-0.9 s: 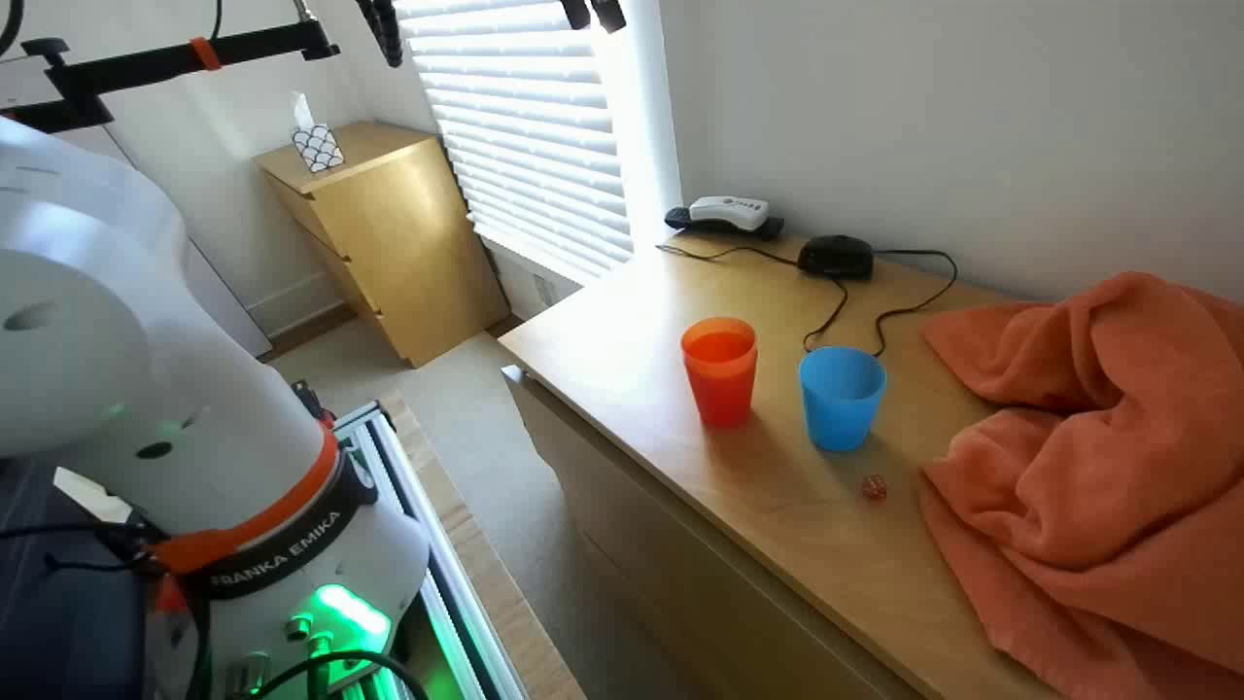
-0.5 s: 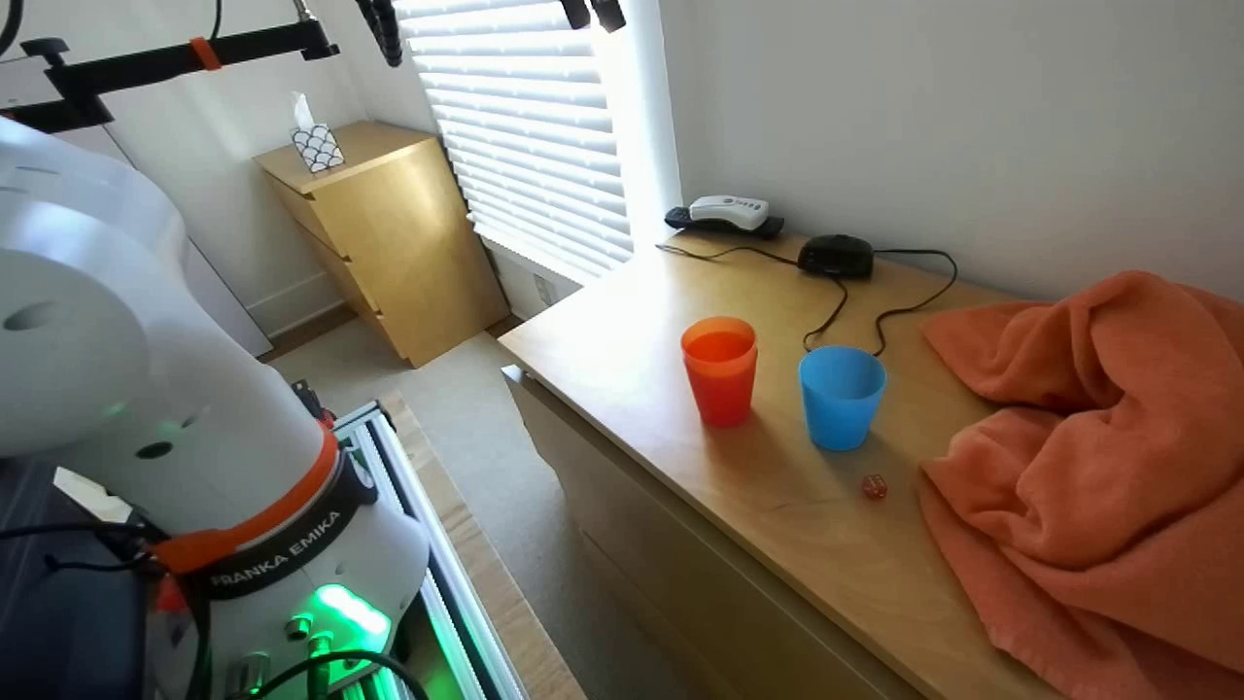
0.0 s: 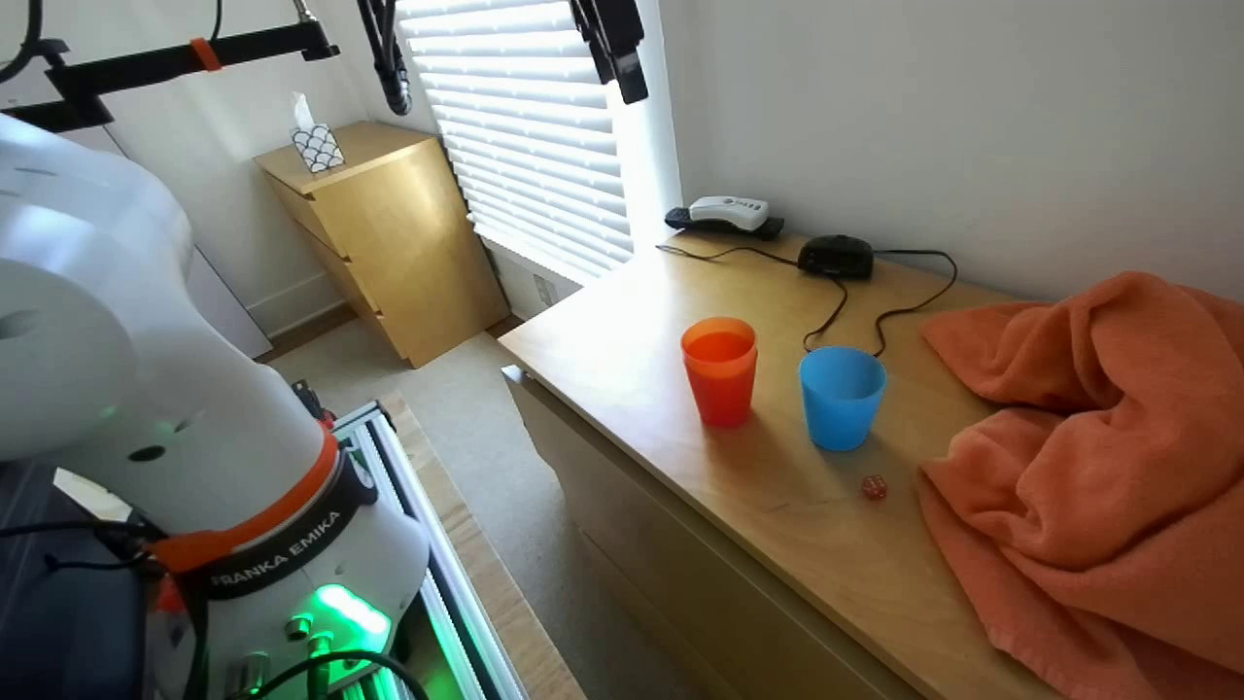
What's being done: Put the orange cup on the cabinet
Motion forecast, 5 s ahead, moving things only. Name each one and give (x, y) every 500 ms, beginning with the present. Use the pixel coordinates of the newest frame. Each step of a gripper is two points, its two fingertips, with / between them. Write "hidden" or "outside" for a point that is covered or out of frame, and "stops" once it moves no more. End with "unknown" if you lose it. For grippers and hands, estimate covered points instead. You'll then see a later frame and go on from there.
gripper: (638, 98)/(613, 81) (648, 220)/(640, 179) (655, 266)/(650, 217) (655, 321)/(657, 266) (668, 389)/(677, 327) (689, 398)/(698, 338) (698, 393)/(706, 334) (702, 393)/(709, 348) (706, 386)/(708, 365) (713, 371)/(713, 367) (718, 355)/(719, 351)

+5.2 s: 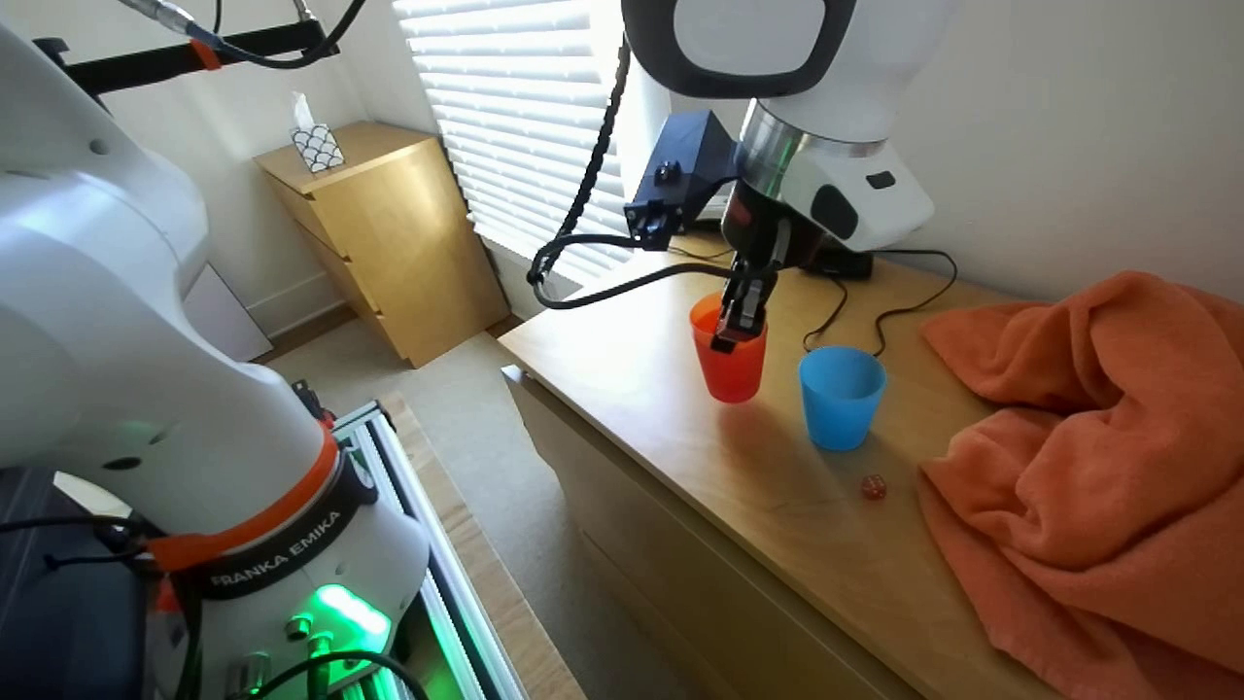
orange plastic cup: (729, 342) (734, 343) (730, 337) (738, 317) (726, 265) (706, 272) (683, 301) (660, 331) (669, 340) stops
gripper: (720, 351)/(720, 347) (718, 346)/(719, 343) (717, 341)/(718, 338) (735, 336)/(735, 333) (725, 274)/(725, 271) (677, 240)/(678, 238) (650, 298)/(650, 295) (653, 336)/(653, 333) (664, 343)/(664, 340) (673, 338)/(673, 316) (676, 275)/(675, 230)

